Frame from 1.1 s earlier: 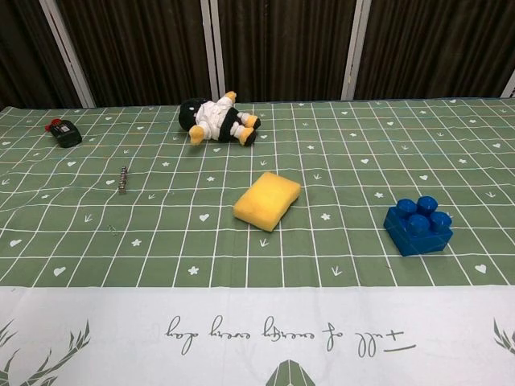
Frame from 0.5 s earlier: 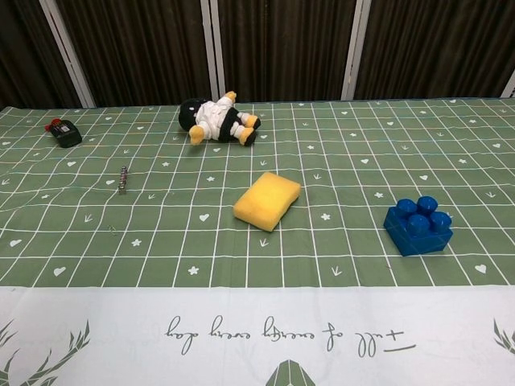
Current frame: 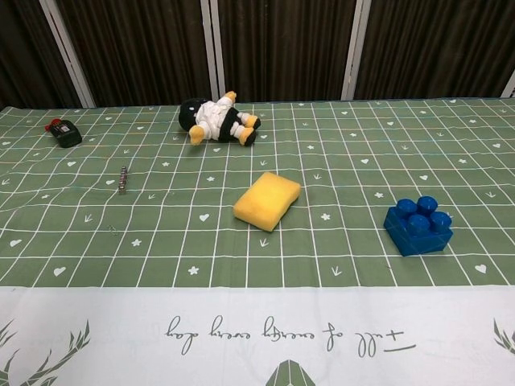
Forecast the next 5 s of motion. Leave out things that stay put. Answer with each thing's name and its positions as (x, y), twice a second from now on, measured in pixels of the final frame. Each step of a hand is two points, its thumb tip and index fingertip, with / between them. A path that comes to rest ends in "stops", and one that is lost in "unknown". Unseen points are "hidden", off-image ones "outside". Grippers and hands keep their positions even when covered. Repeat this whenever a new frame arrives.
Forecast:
metallic magnetic bead stick: (123, 180) (123, 180) (123, 180) (123, 180) (123, 180) (123, 180) (123, 180) (125, 180) (126, 176) (136, 155) (158, 145)
five-fingered robot hand: outside outside (35, 155)/(65, 131) (80, 165)/(101, 149) (98, 170)/(118, 154) (109, 175)/(125, 162) (116, 177)/(126, 167) (119, 177)/(127, 168) (120, 171)/(127, 164) (133, 146)/(140, 140) (160, 130)/(169, 127)

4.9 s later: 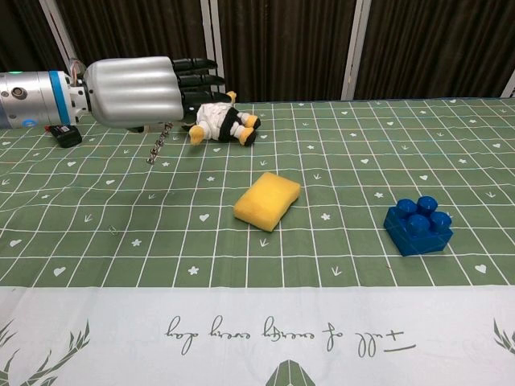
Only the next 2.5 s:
metallic magnetic bead stick: (160, 142) (149, 157) (130, 187) (117, 191) (116, 195) (114, 199)
five-fingered robot hand: (162, 128)/(171, 124) (151, 141)/(162, 138) (131, 174)/(141, 172) (117, 177)/(127, 176) (115, 181)/(126, 179) (115, 186)/(126, 184)

